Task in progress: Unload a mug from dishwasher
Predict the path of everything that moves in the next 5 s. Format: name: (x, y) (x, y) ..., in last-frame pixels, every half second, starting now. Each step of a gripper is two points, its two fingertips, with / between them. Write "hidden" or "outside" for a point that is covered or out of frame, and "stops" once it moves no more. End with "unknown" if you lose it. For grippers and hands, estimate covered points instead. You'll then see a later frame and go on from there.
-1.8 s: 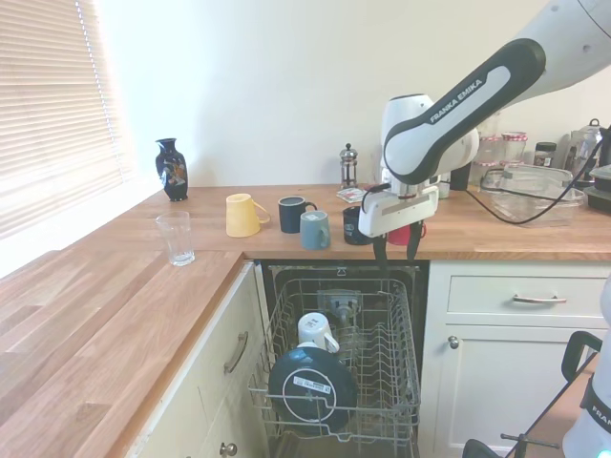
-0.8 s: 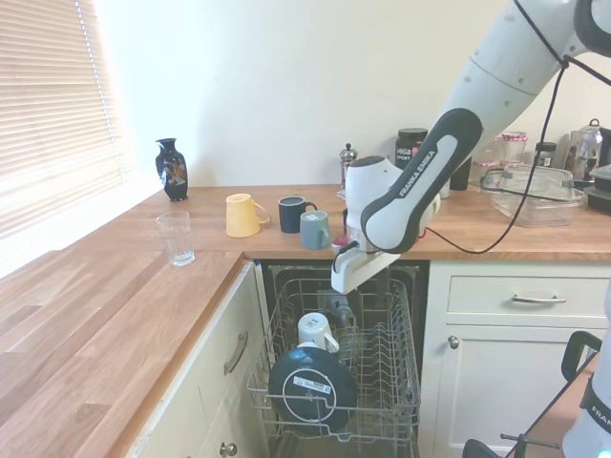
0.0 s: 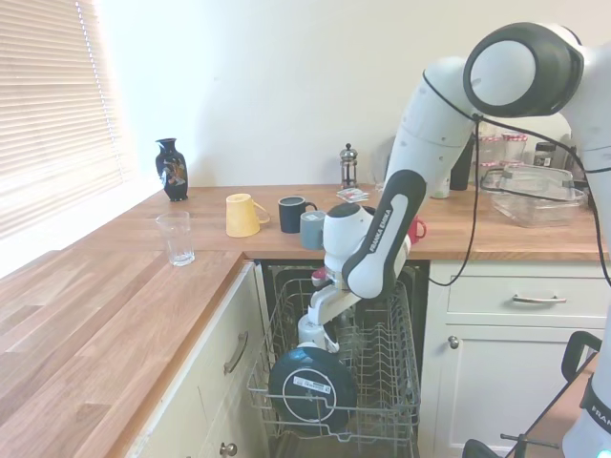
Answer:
white mug: (316, 332) (316, 332) (316, 332) (316, 332) (316, 332) (314, 333) (313, 334) (311, 335) (310, 333) (316, 322) (316, 311)
gripper: (355, 327)/(332, 344) (345, 338)/(323, 355) (341, 333)/(320, 349) (340, 340)/(320, 356) (339, 345)/(319, 361) (333, 350)/(320, 361) (327, 353)/(321, 358) (324, 354)/(322, 356) (323, 349)/(321, 350) (336, 329)/(333, 330) (337, 315)/(335, 317)

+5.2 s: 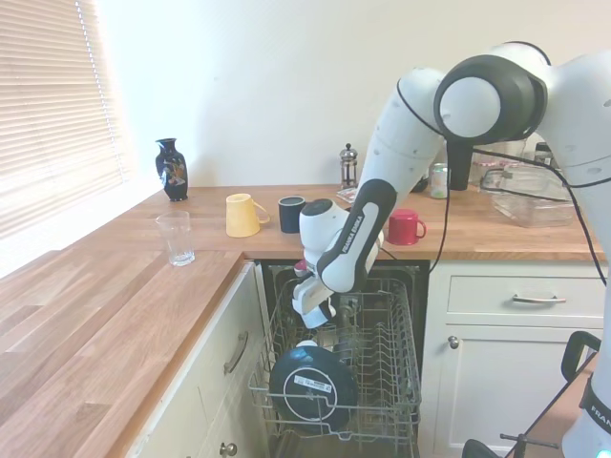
white mug: (314, 309) (309, 301) (304, 282) (295, 269) (292, 258) (282, 235) (273, 228) stops
gripper: (331, 317)/(329, 319) (329, 306)/(327, 308) (325, 289)/(322, 291) (316, 277)/(313, 279) (313, 266)/(310, 268) (301, 245)/(298, 247) (287, 236)/(284, 238) (291, 240)/(288, 241) (290, 241)/(287, 242) stops

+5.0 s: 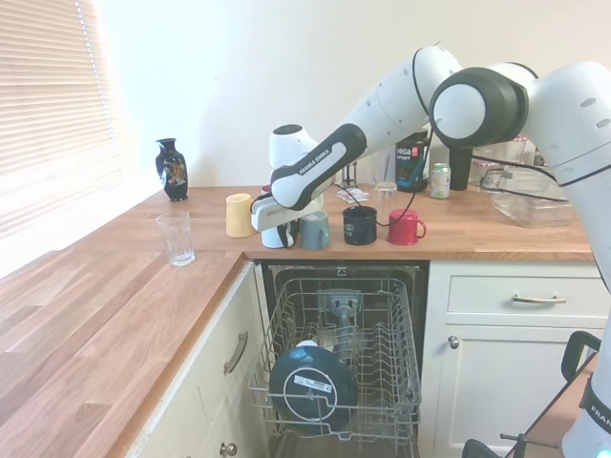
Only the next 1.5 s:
gripper: (290, 245)/(287, 246) (286, 248)/(283, 249) (287, 241)/(275, 245) (302, 215)/(277, 224)

